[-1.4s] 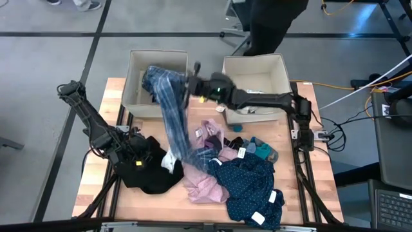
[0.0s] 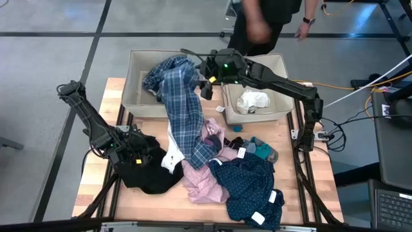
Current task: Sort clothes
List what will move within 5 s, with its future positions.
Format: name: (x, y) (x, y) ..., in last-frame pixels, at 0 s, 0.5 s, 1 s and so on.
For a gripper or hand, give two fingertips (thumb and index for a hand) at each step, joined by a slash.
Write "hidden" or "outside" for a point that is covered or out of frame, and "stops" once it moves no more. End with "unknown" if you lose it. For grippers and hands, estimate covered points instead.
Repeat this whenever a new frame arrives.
blue plaid shirt: (181, 108) (180, 108) (178, 108) (177, 108) (177, 108) (177, 107) (176, 102) (168, 88) (165, 81) stops
bystander's left hand: (265, 38)/(257, 43) (258, 42)/(253, 47) (251, 46)/(248, 51) (244, 50)/(243, 55) (225, 15)/(222, 19) (218, 2)/(214, 5) (219, 3)/(215, 7) (220, 4)/(215, 9) (218, 4)/(213, 8) (215, 3)/(210, 6) (215, 5)/(210, 10)
bystander's right hand: (295, 36)/(299, 41) (277, 41)/(281, 46) (259, 46)/(262, 51) (241, 51)/(243, 57) outside (231, 2)/(233, 5) (231, 2)/(233, 6) (231, 3)/(233, 7) (230, 3)/(232, 6) (228, 1)/(230, 5) (227, 3)/(229, 7)
robot's right gripper: (191, 81)/(195, 68) (192, 98)/(195, 86) (207, 131)/(209, 120) (190, 126)/(193, 116) (194, 133)/(196, 123) (194, 125)/(195, 124) (185, 114)/(185, 114) (168, 66)/(168, 66) (171, 58)/(171, 58) (165, 68)/(170, 58) (184, 79)/(187, 67)

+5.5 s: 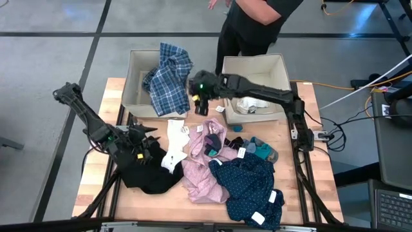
robot's left gripper: (158, 128)/(161, 135) (162, 96)/(166, 103) (168, 80)/(172, 85) (160, 89)/(164, 93) (160, 80)/(165, 84) (175, 119)/(175, 126) (174, 146)/(174, 154) (173, 157)/(173, 164) (165, 157)/(165, 164) (162, 156)/(163, 163) (164, 150)/(165, 156)
robot's right gripper: (194, 103)/(196, 93) (202, 116)/(203, 108) (205, 129)/(206, 121) (205, 131)/(206, 122) (205, 131)/(206, 122) (205, 140)/(205, 132) (207, 155)/(207, 146) (197, 166)/(196, 158) (178, 149)/(180, 139) (174, 145)/(177, 132) (174, 145)/(178, 133)

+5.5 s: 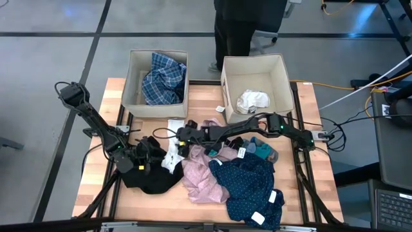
white sock: (176, 148) (176, 148) (175, 147) (174, 142) (187, 114) (215, 94) (242, 81) (245, 84) (242, 87) stops
bystander's right hand: outside (213, 35)/(220, 35) (179, 19)/(185, 20) (160, 11)/(165, 14) outside outside outside (122, 10)/(127, 13) outside outside outside
robot's right gripper: (176, 144)/(180, 133) (178, 145)/(182, 134) (178, 137)/(179, 136) (175, 129)/(175, 129) (186, 106)/(186, 106) (223, 74)/(224, 74) (254, 63)/(255, 62) (253, 75)/(254, 74) (238, 83)/(248, 78) (195, 120)/(200, 109) (173, 143)/(176, 132)

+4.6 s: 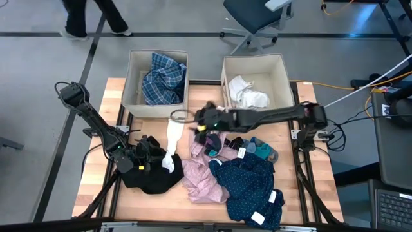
white sock: (172, 144) (172, 144) (172, 144) (173, 143) (181, 132) (193, 114) (219, 89) (244, 88) (247, 95) (247, 99) (247, 99)
robot's right gripper: (189, 128)/(193, 116) (172, 145)/(175, 134) (174, 150)/(176, 140) (176, 147)/(177, 143) (175, 139)/(175, 139) (177, 123)/(177, 122) (225, 82)/(225, 82) (258, 79)/(258, 79) (249, 85)/(257, 79) (219, 114)/(227, 101) (214, 158)/(216, 145)

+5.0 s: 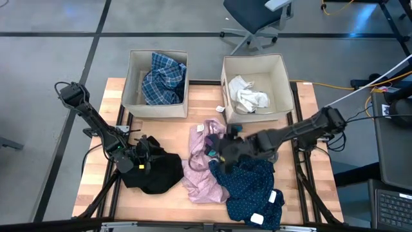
navy dotted shirt: (250, 189) (250, 189) (250, 189) (250, 187) (232, 167) (209, 144) (197, 103) (187, 66) (172, 82) (171, 85) (168, 85)
operator's right hand: outside outside outside outside outside outside outside (178, 228)/(187, 222) (169, 227)/(174, 220) stops
robot's right gripper: (214, 158)/(216, 145) (239, 187)/(243, 176) (240, 181)/(243, 171) (245, 174)/(245, 173) (234, 161)/(234, 161) (206, 119)/(206, 119) (191, 47)/(192, 47) (178, 22)/(178, 22) (160, 61)/(161, 60) (164, 74)/(164, 74) (162, 75)/(164, 69)

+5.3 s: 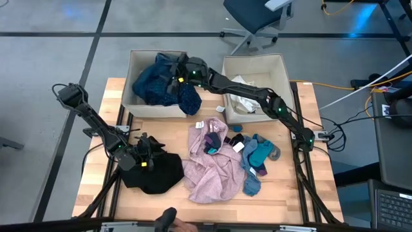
operator's right hand: (169, 227)/(175, 220) (174, 231)/(182, 224) outside outside outside outside outside outside (175, 231)/(181, 226) (173, 231)/(179, 226) outside
robot's right gripper: (160, 74)/(164, 64) (168, 68)/(173, 56) (189, 86)/(192, 74) (193, 99)/(196, 88) (196, 105)/(198, 94) (188, 104)/(191, 94) (190, 89)/(190, 88) (167, 77)/(167, 77) (163, 73)/(164, 70) (163, 76)/(169, 63) (183, 86)/(186, 73)

